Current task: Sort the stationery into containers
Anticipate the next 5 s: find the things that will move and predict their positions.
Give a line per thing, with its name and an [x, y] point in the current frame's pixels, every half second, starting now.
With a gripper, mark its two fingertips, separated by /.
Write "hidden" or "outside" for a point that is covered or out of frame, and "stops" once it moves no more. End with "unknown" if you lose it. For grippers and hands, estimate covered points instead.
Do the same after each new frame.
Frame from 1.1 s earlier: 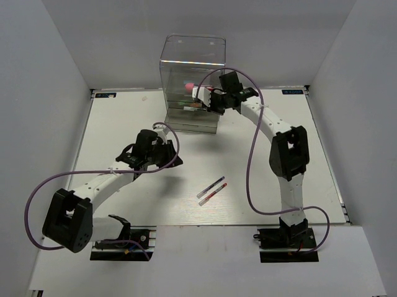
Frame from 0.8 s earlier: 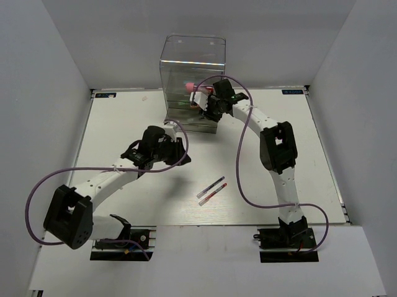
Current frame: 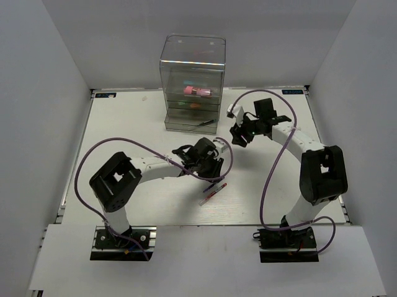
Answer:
purple pen: [211, 187] [213, 185] [209, 177] [206, 149] [205, 124] [201, 115] [197, 116] [197, 116] [197, 116] [197, 116] hidden
red pen: [213, 194] [213, 194] [213, 194] [213, 194] [213, 194] [213, 194] [213, 194] [213, 194] [212, 193] [201, 156] [196, 123]
robot's left gripper: [215, 177]/[220, 180] [215, 178]/[219, 181] [213, 173]/[214, 174] [204, 137]/[205, 137] [198, 115]/[198, 115] [190, 112]/[191, 108] [185, 119]/[190, 108] [167, 130]/[178, 119] [150, 159]/[161, 149] [148, 166]/[159, 155] [148, 168]/[159, 157]
robot's right gripper: [232, 142]/[237, 133] [236, 149]/[243, 137] [238, 155]/[246, 140] [243, 154]/[243, 154] [244, 158]/[244, 158] [243, 161]/[245, 155] [240, 180]/[236, 162] [225, 190]/[219, 181] [220, 190]/[219, 188] [211, 160]/[211, 159] [202, 118]/[202, 116]

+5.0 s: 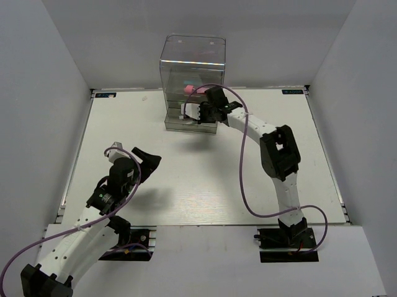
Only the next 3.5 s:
clear plastic drawer: [192, 121] [192, 121] [192, 121] [193, 113] [194, 107] stops
robot's left gripper: [148, 168]/[159, 157] [148, 169]/[159, 158] [149, 170]/[160, 159] [149, 170]/[160, 159] [149, 170]/[160, 159] [149, 170]/[160, 159] [149, 170]/[160, 159] [156, 159]/[170, 150]
robot's right gripper: [202, 118]/[202, 115] [199, 125]/[199, 125] [200, 134]/[200, 134] [205, 122]/[205, 122] [211, 116]/[211, 116] [217, 114]/[217, 114] [220, 121]/[220, 121] [217, 126]/[228, 110]

